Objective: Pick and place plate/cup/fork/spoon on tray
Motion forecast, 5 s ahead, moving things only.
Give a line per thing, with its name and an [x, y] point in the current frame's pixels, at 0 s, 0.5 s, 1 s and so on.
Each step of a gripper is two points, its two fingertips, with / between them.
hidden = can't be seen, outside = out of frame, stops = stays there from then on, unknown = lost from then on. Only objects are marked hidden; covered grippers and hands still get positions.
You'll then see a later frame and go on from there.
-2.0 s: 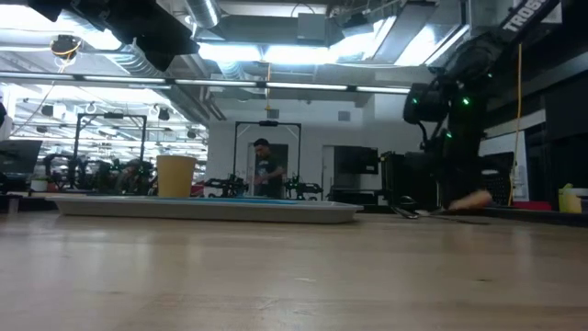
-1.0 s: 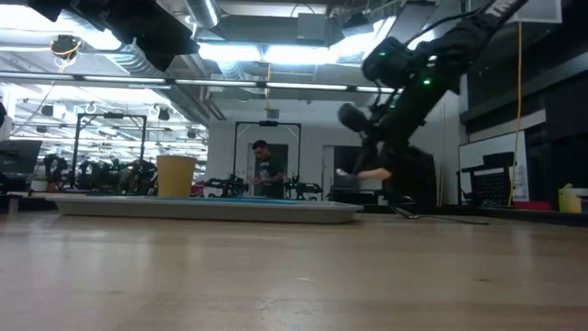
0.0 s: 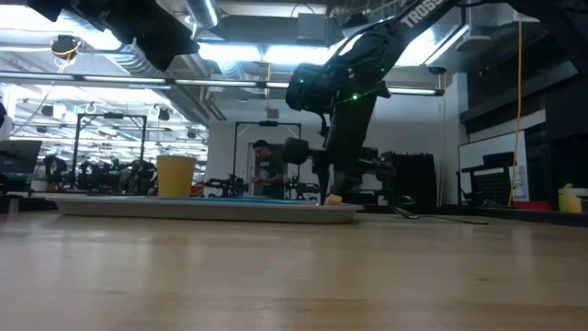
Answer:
metal fork: [440, 218] [440, 218] [440, 218] [440, 218] [440, 218] [440, 218] [440, 218] [437, 218] [399, 197] [328, 176] [308, 196]
robot's right gripper: [319, 200]/[326, 201] [321, 202]/[329, 204] [319, 205]/[331, 208] [332, 167]/[344, 168] [399, 155]/[410, 152] [420, 191]/[429, 192] [426, 215]/[433, 214] [430, 221]/[431, 221] [382, 182]/[383, 182] [317, 176]/[318, 176] [303, 203]/[304, 203]

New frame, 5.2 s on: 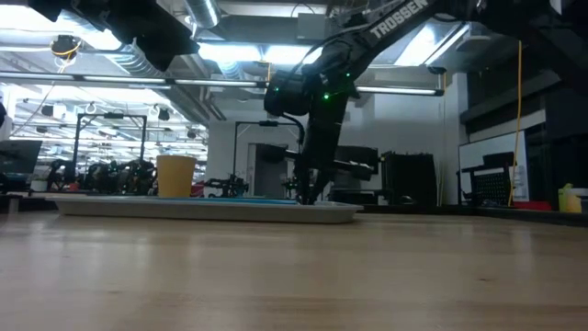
robot's right gripper: [302, 204]/[303, 204] [308, 204]/[311, 205] [307, 204]/[311, 204] [307, 203]/[312, 204] [306, 194]/[311, 195] [311, 199]/[317, 200] [315, 203]/[321, 203] [316, 203]/[322, 203] [289, 171]/[294, 171] [284, 142]/[288, 142] [304, 131]/[305, 130]

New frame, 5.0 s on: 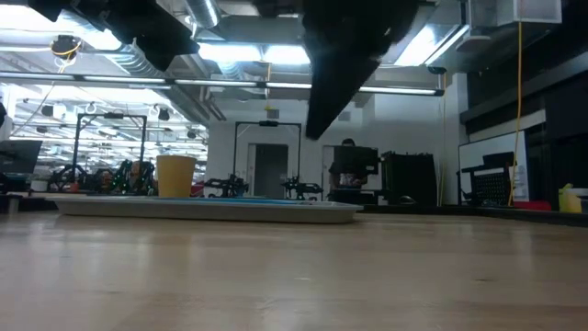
robot's left gripper: [196, 46]/[189, 35] [196, 46]/[189, 35] [196, 46]/[189, 35] [196, 46]/[189, 35] [196, 46]/[189, 35] [196, 46]/[189, 35] [196, 46]/[189, 35] [196, 46]/[189, 35] [188, 26]/[180, 15] [160, 45]/[150, 34] [150, 63]/[140, 55]
robot's right gripper: [304, 131]/[305, 130] [337, 155]/[336, 155] [436, 166]/[433, 166] [467, 135]/[463, 138] [471, 115]/[466, 118] [474, 68]/[469, 71] stops

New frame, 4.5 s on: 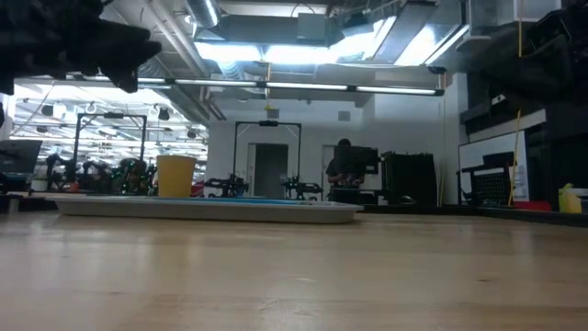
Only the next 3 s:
robot's left gripper: [160, 45]/[150, 34] [150, 63]/[140, 55] [149, 80]/[138, 74] stops

